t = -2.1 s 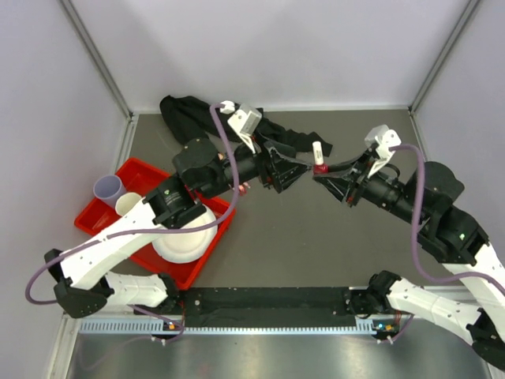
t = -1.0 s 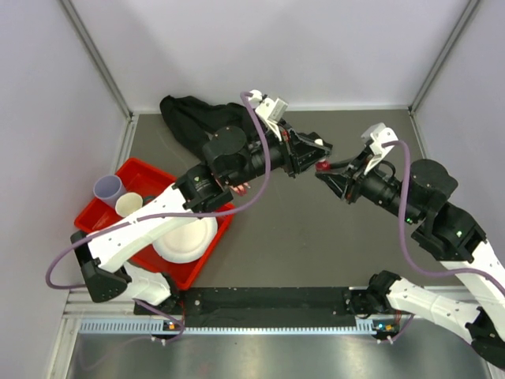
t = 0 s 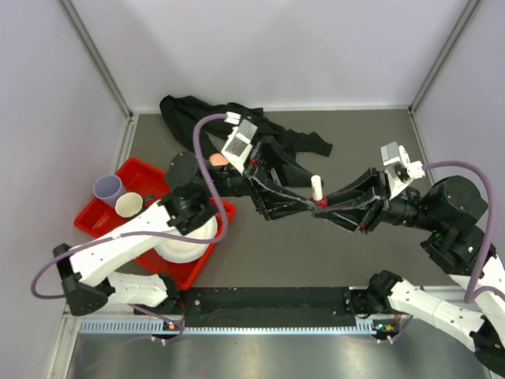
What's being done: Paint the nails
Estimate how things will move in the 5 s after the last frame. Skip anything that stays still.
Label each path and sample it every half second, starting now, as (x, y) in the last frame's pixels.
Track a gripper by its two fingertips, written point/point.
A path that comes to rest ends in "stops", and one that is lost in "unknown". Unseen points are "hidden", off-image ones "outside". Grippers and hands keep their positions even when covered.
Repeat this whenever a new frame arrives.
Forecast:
red nail polish bottle with white cap: (318, 194) (322, 157) (324, 152) (325, 153) (327, 166) (320, 202) (315, 167) (311, 153) (314, 152) (315, 191) (308, 171)
robot's left gripper: (323, 180)/(318, 202) (298, 140)/(315, 150) (306, 141)/(324, 148) (311, 141)/(327, 148) (336, 159)/(337, 161) (331, 199)/(328, 203) (301, 146)/(311, 159) (299, 141)/(313, 151) (317, 147)/(317, 147) (324, 188)/(322, 191) (309, 146)/(313, 169)
robot's right gripper: (312, 207)/(312, 201) (318, 169)/(322, 164) (321, 164)/(326, 160) (321, 164)/(326, 160) (323, 175)/(326, 170) (313, 215)/(313, 209) (309, 173)/(312, 169) (308, 163)/(311, 159) (309, 163)/(313, 159) (308, 201)/(309, 195) (300, 185)/(302, 180)

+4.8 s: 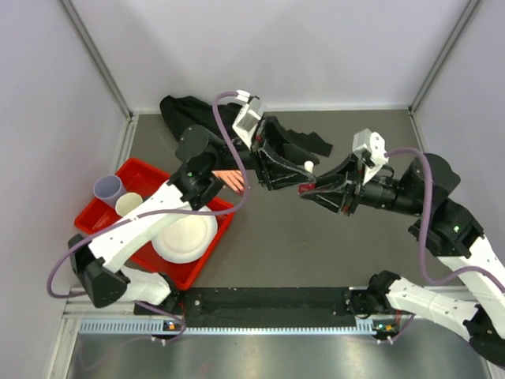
red nail polish bottle with white cap: (308, 179) (308, 153) (309, 154) (315, 199) (310, 175) (310, 157) (314, 166) (312, 195) (309, 180) (311, 163) (314, 190)
robot's left gripper: (319, 159)/(316, 175) (295, 140)/(308, 151) (314, 151)/(314, 151) (323, 197)/(321, 200) (305, 146)/(311, 176) (305, 143)/(316, 154) (320, 154)/(321, 155) (320, 205)/(318, 208) (307, 151)/(313, 181) (307, 147)/(315, 156) (323, 175)/(323, 176)
robot's right gripper: (301, 190)/(302, 184) (304, 166)/(308, 162) (307, 167)/(310, 163) (307, 210)/(307, 204) (304, 187)/(306, 182) (306, 167)/(309, 163) (309, 170)/(312, 166) (305, 218)/(304, 212) (304, 189)/(306, 184) (308, 172)/(311, 168) (311, 192)/(313, 187)

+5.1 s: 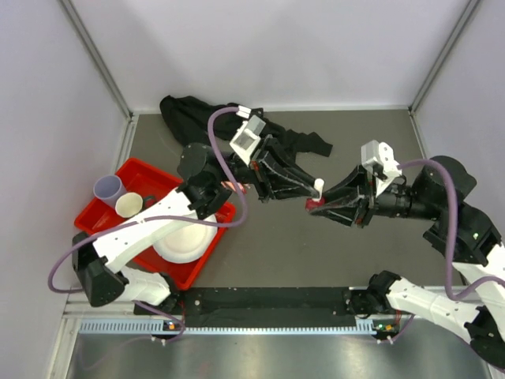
red nail polish bottle with white cap: (316, 197) (310, 208) (309, 187) (309, 172) (309, 172) (310, 173) (308, 177) (304, 185) (300, 194) (299, 197) (298, 198)
robot's left gripper: (322, 189)/(321, 190) (315, 187)/(306, 212) (297, 134)/(311, 158) (300, 154)/(311, 168) (312, 157)/(313, 159) (310, 160)/(314, 166) (309, 156)/(309, 156) (292, 168)/(293, 169) (298, 185)/(299, 186) (300, 188)/(301, 189) (299, 190)/(300, 190)
robot's right gripper: (308, 207)/(308, 201) (303, 219)/(303, 212) (306, 185)/(309, 181) (308, 184)/(310, 179) (308, 184)/(311, 180) (308, 185)/(311, 180) (305, 189)/(322, 171) (350, 185)/(384, 180) (357, 185)/(390, 183) stops

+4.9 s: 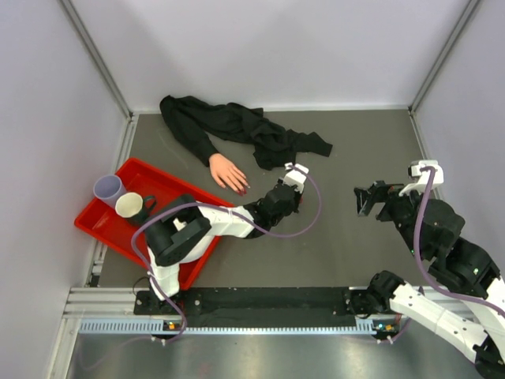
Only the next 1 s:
robot's left gripper: (299, 190)/(300, 190) (292, 188)/(305, 194) (286, 146)/(314, 161)

